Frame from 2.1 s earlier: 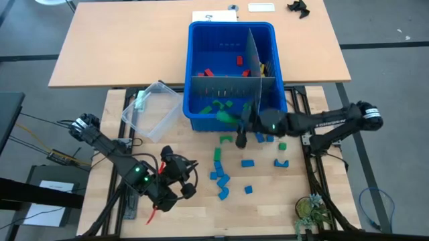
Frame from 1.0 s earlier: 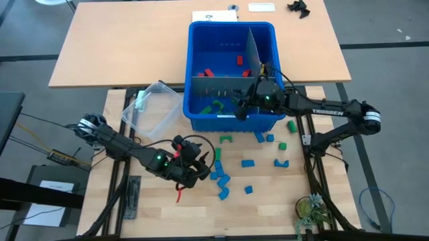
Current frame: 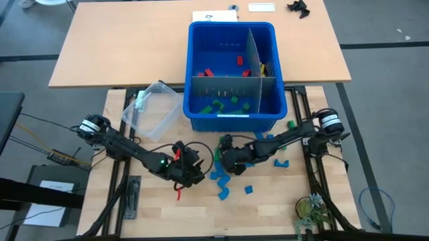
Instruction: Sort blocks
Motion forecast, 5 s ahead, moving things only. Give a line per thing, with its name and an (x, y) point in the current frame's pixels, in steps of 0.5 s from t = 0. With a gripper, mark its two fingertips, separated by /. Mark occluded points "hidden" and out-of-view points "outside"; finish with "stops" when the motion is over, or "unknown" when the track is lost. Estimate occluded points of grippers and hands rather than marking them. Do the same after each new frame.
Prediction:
green block: (217, 154) (216, 155) (214, 155) (213, 157) (214, 157) (221, 123) (221, 100) (216, 106) (212, 113) (210, 117) (209, 121)
robot's left gripper: (199, 152)/(204, 160) (202, 156)/(207, 164) (203, 160)/(208, 168) (203, 161)/(208, 169) (206, 163)/(210, 171) (202, 152)/(205, 162) (199, 134)/(205, 142) (206, 120)/(212, 128) (201, 112)/(206, 120) (203, 123)/(207, 131) (202, 122)/(205, 131)
robot's right gripper: (223, 158)/(219, 149) (221, 161)/(216, 152) (216, 159)/(213, 150) (217, 161)/(215, 156) (217, 162)/(215, 156) (221, 133)/(221, 126) (221, 101)/(223, 95) (219, 98)/(223, 91) (234, 110)/(237, 100) (233, 120)/(236, 110) (232, 121)/(235, 111)

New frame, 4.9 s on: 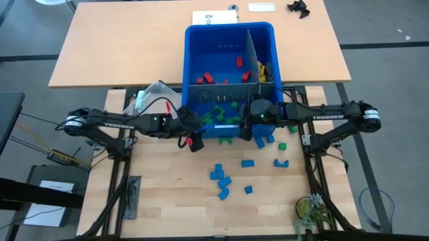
small green block: (282, 146) (282, 146) hidden hidden hidden hidden hidden hidden hidden hidden (245, 144)
long blue block: (259, 141) (259, 141) (259, 141) (258, 143) (257, 147) (257, 152) (259, 156) stops
robot's right gripper: (233, 122)/(235, 112) (236, 122)/(239, 111) (251, 166)/(253, 156) (260, 151)/(264, 148) (261, 146)/(261, 146) (262, 160)/(262, 160) (276, 154)/(278, 152) (280, 147)/(291, 143) (278, 147)/(288, 145) (276, 153)/(281, 151) (257, 167)/(258, 162)

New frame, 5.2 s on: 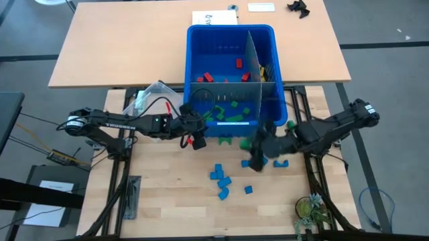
small green block: (245, 144) (238, 112) (237, 106) (238, 107) (239, 107) (239, 105) (239, 105) (239, 105) (239, 105) hidden (239, 105)
green arch block: (225, 141) (225, 141) (225, 141) (225, 141) (225, 140) (225, 140) (225, 141) (225, 142) (228, 135) (226, 109) (231, 109)
robot's right gripper: (242, 146)/(244, 140) (234, 103)/(239, 96) (232, 143)/(234, 131) (231, 153)/(237, 145) (227, 145)/(235, 142) (224, 142)/(232, 139) (228, 142)/(229, 141) (227, 148)/(228, 148) (231, 139)/(232, 138) (233, 102)/(235, 101) (237, 101)/(243, 94)

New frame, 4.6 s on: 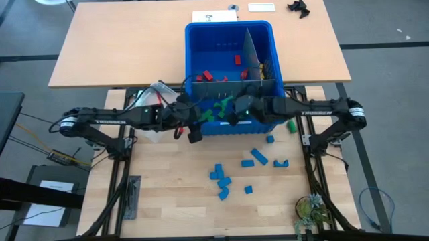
blue divided bin: (235, 78) (235, 78) (235, 78) (235, 78) (229, 75) (224, 77) (223, 77) (223, 77) (223, 77) (222, 75) (221, 74)
long green block: hidden (236, 117) (236, 117) (236, 117) (230, 115) (225, 116) (224, 116) (224, 116) (224, 116) (225, 114) (225, 112)
green block: (211, 118) (211, 118) (211, 118) (211, 118) (205, 116) (200, 117) stops
small green block: hidden (239, 105) (239, 105) (239, 105) (234, 103) (229, 104) (228, 104) (228, 104) (228, 104) (228, 102) (228, 101)
green arch block: (225, 103) (233, 110) (231, 109) (231, 109) (226, 106) (221, 108) (220, 108) (220, 108) (220, 108) (220, 106) (220, 105)
robot's left gripper: (204, 110)/(207, 120) (206, 114)/(208, 124) (209, 122)/(209, 132) (207, 122)/(208, 128) (200, 122)/(201, 127) (193, 121)/(195, 129) (192, 119)/(195, 129) stops
robot's right gripper: (233, 100)/(235, 97) (242, 107)/(247, 99) (266, 128)/(267, 119) (266, 125)/(266, 119) (257, 121)/(257, 117) (248, 125)/(249, 117) (272, 126)/(277, 115) (287, 133)/(294, 125) (288, 138)/(296, 132) (286, 132)/(293, 126) (289, 131)/(296, 125)

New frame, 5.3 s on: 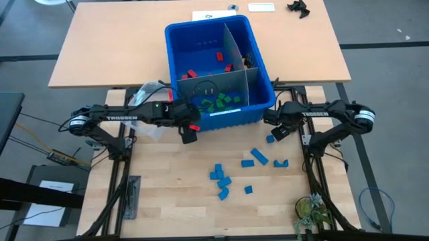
green cylinder block: hidden (290, 129) (284, 135) hidden hidden (252, 120) (240, 109) (229, 101) (227, 107) (228, 101) (227, 106)
robot's left gripper: (194, 117)/(197, 127) (195, 117)/(197, 127) (195, 117)/(197, 127) (195, 117)/(198, 127) (195, 115)/(198, 125) (196, 108)/(199, 119) (201, 117)/(203, 128) (195, 131)/(195, 141) (199, 117)/(201, 128) (201, 105)/(204, 115) (198, 108)/(202, 117)
robot's right gripper: (289, 131)/(297, 125) (285, 130)/(292, 125) (280, 136)/(284, 133) (281, 142)/(285, 139) (269, 137)/(271, 133) (249, 126)/(250, 122) (233, 112)/(234, 106) (226, 106)/(228, 101) (225, 112)/(227, 107) (226, 106)/(228, 101) (227, 105)/(229, 100)

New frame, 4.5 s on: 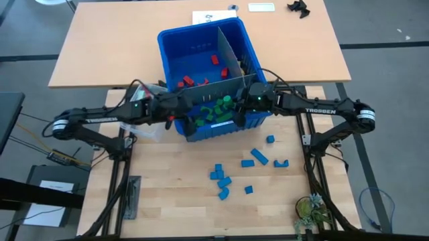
green cylinder block: (228, 101) (227, 106) (224, 111) stops
robot's left gripper: (201, 105)/(204, 115) (198, 108)/(202, 117) (200, 111)/(204, 123) (203, 128)/(205, 139) (204, 128)/(205, 135) (200, 122)/(201, 126) (200, 122)/(201, 126) (203, 124)/(205, 133) (197, 113)/(200, 124) (174, 69)/(182, 73) (172, 64)/(180, 65)
robot's right gripper: (226, 106)/(228, 101) (227, 105)/(229, 100) (230, 102)/(234, 92) (261, 124)/(262, 113) (257, 123)/(256, 115) (254, 121)/(254, 118) (254, 122)/(254, 119) (253, 126)/(254, 115) (253, 100)/(258, 89) (259, 59)/(269, 54) (256, 61)/(264, 58)

